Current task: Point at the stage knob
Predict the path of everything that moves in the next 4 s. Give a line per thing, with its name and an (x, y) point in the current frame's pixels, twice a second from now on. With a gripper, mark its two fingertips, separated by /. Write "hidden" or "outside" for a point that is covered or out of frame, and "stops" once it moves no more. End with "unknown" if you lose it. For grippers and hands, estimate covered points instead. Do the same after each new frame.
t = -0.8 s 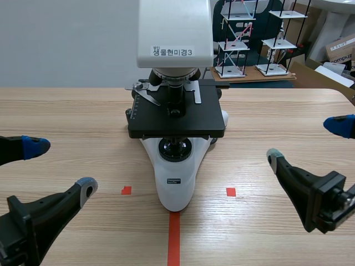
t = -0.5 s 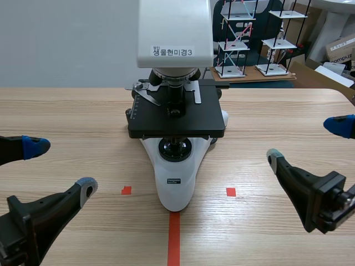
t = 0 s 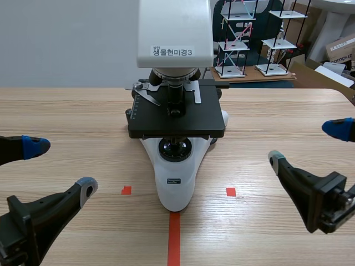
robot's right gripper: (283, 153)/(334, 126) (288, 158)/(288, 158) (265, 149)/(265, 149) (236, 123)/(236, 123) stops

